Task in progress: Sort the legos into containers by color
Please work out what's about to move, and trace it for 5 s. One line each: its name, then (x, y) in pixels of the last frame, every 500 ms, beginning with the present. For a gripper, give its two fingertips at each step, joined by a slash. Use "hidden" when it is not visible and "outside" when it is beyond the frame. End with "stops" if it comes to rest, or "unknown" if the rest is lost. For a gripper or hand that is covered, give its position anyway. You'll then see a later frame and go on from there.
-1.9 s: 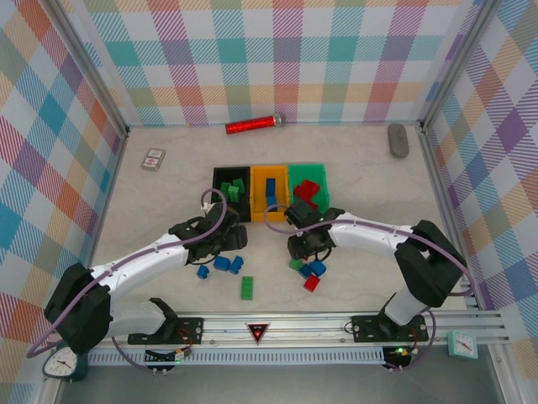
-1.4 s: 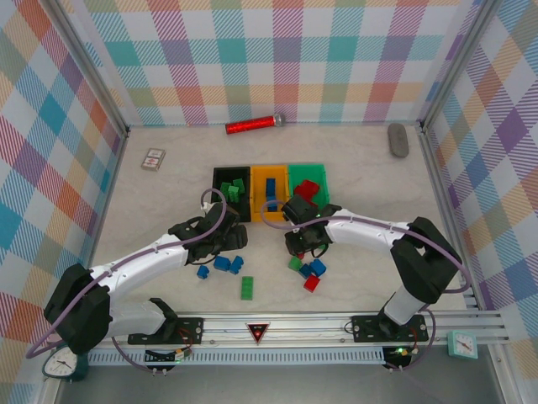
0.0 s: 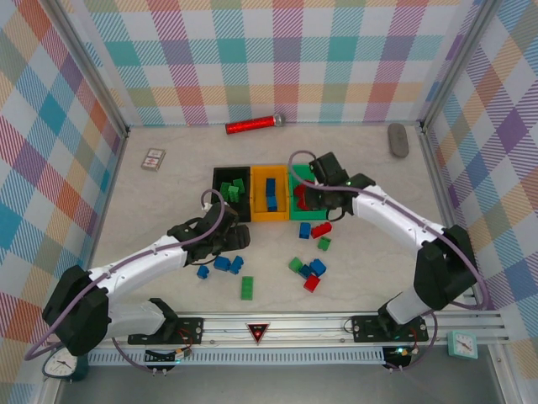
blue lego brick: (236, 264) (236, 264) (236, 264) (236, 264) (236, 264) (238, 262) (242, 256) (246, 251) (252, 233) (258, 215) (262, 200)
robot's left gripper: (219, 238)/(243, 235) (219, 239)/(242, 235) (229, 238)/(251, 236) (231, 247)/(252, 246) (235, 256)/(250, 257) (238, 257)/(246, 258) (238, 256)/(245, 258) (248, 240)/(254, 241) (270, 183)/(276, 184) (254, 181)/(271, 183) (232, 217)/(250, 218)
robot's right gripper: (309, 199)/(316, 199) (306, 192)/(321, 192) (317, 225)/(332, 224) (319, 229)/(335, 230) (321, 234)/(336, 234) (323, 234)/(338, 234) (324, 233)/(339, 233) (324, 234)/(340, 235) (327, 235)/(343, 236) (329, 237)/(345, 238) (323, 242)/(338, 243)

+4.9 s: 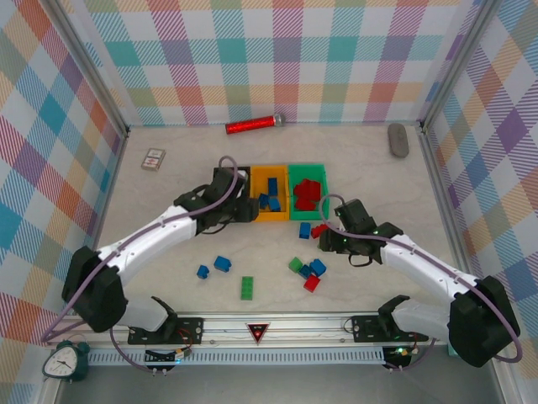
long green lego brick: (246, 288) (246, 288) (246, 288) (247, 288) (248, 287) (250, 283) hidden hidden (240, 201) stops
robot's left gripper: (235, 206)/(253, 207) (229, 244)/(246, 245) (231, 267)/(248, 270) (237, 283)/(253, 290) (238, 285)/(252, 290) (248, 271)/(257, 274) (223, 212)/(232, 212) (220, 181)/(236, 180) (214, 207)/(232, 205) (218, 223)/(235, 221) (225, 223)/(242, 221)
robot's right gripper: (324, 242)/(339, 242) (322, 242)/(337, 243) (322, 244)/(337, 245) (320, 245)/(336, 246) (321, 247)/(336, 247) (320, 247)/(335, 248) (323, 246)/(339, 246) (326, 250)/(342, 251) (325, 256)/(341, 256) (320, 249)/(337, 249) (317, 244)/(334, 244)

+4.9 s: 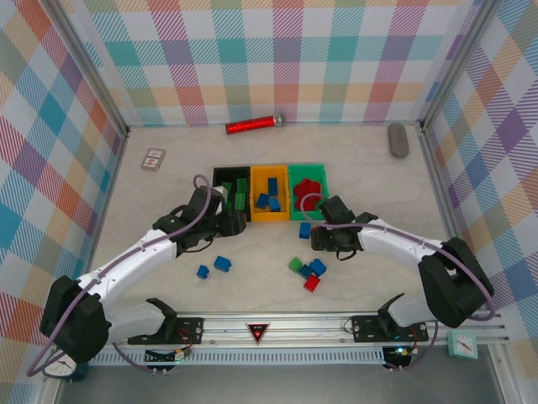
square red lego brick: (311, 284) (311, 284) (311, 284) (311, 284) (311, 284) (311, 284) (311, 284) (311, 284) (311, 284) (311, 284) (316, 301)
robot's left gripper: (225, 223)/(242, 221) (223, 225)/(239, 223) (223, 225)/(240, 223) (213, 230)/(228, 226) (208, 236)/(222, 229) (202, 242)/(216, 234) (200, 244)/(215, 237) (205, 246)/(220, 238) (224, 240)/(238, 233) (235, 237)/(249, 232) (232, 236)/(246, 231)
robot's right gripper: (317, 243)/(333, 243) (316, 246)/(332, 245) (320, 246)/(329, 245) (313, 240)/(323, 239) (273, 228)/(283, 225) (234, 210)/(244, 206) (220, 198)/(231, 193) (231, 207)/(246, 199) (273, 250)/(288, 242) (287, 266)/(303, 257) (289, 268)/(299, 262)

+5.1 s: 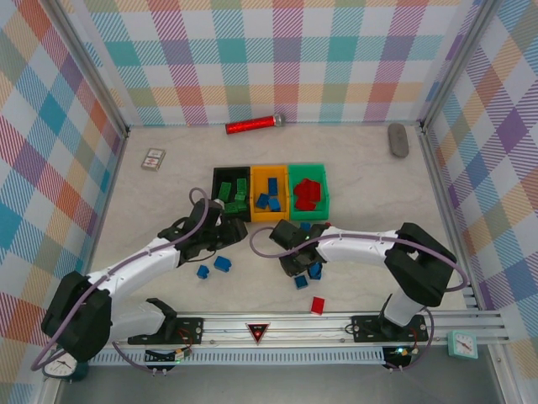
small blue lego brick: (203, 272) (203, 272) (203, 272) hidden hidden hidden hidden hidden hidden hidden (260, 183)
blue lego brick: (315, 271) (315, 271) (315, 271) (315, 271) (315, 271) (315, 271) hidden hidden hidden hidden (277, 197)
robot's left gripper: (230, 236)/(244, 231) (202, 251)/(217, 245) (191, 270)/(209, 262) (202, 273)/(210, 270) (212, 242)/(218, 240) (252, 189)/(258, 187) (254, 194)/(270, 191) (222, 233)/(244, 230) (213, 256)/(235, 253) (226, 253)/(237, 252) (226, 250)/(243, 248)
robot's right gripper: (289, 267)/(297, 262) (247, 225)/(255, 221) (226, 192)/(242, 185) (263, 226)/(280, 218) (302, 256)/(320, 251) (307, 269)/(325, 267) (308, 270)/(317, 268) (276, 217)/(285, 215) (263, 193)/(280, 188) (285, 237)/(302, 231) (290, 278)/(308, 270)

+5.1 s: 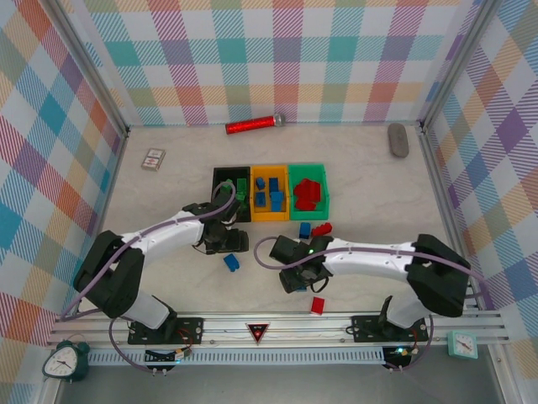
square dark blue lego brick: (300, 284) hidden hidden hidden hidden hidden (274, 186) hidden hidden hidden hidden
blue lego brick: (231, 263) (231, 263) (238, 258) hidden (266, 205) (266, 205) (266, 205) hidden hidden hidden hidden
robot's left gripper: (223, 250)/(243, 248) (221, 263)/(239, 261) (236, 259)/(242, 259) (267, 194)/(275, 194) (248, 209)/(267, 210) (222, 235)/(241, 233) (239, 242)/(260, 243) (281, 231)/(300, 234) (292, 228)/(309, 231) (293, 231)/(301, 233) (262, 193)/(273, 194)
robot's right gripper: (290, 283)/(307, 275) (294, 285)/(304, 281) (292, 283)/(302, 279) (300, 282)/(311, 280) (295, 257)/(306, 256) (260, 181)/(276, 180) (282, 206)/(299, 204) (320, 236)/(339, 236) (331, 241)/(350, 243) (330, 243)/(349, 246) (325, 246)/(344, 249)

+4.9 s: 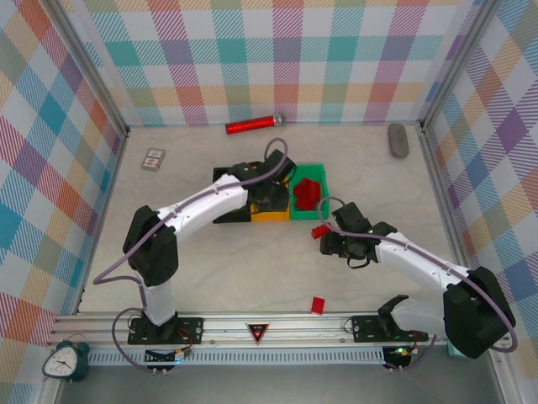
long red lego brick: (321, 230) hidden (321, 231) (316, 214) (312, 198) (308, 185) stops
square red lego brick: (318, 306) (318, 306) (318, 306) (318, 306) (318, 306) (318, 306) hidden hidden hidden (306, 187) (306, 187)
robot's left gripper: (272, 201)/(281, 202) (259, 200)/(281, 203) (247, 222)/(269, 226) (253, 232)/(274, 236) (283, 258)/(303, 267) (299, 275)/(320, 289) (307, 298)/(324, 315) (309, 300)/(314, 305) (289, 210)/(296, 212) (297, 166)/(309, 169) (259, 182)/(287, 187)
robot's right gripper: (326, 246)/(345, 249) (317, 233)/(338, 236) (313, 228)/(330, 230) (320, 229)/(327, 229) (309, 181)/(317, 182) (310, 187)/(327, 189) (322, 207)/(340, 208) (325, 211)/(343, 212) (335, 230)/(353, 233) (338, 244)/(356, 248) (339, 242)/(358, 245)

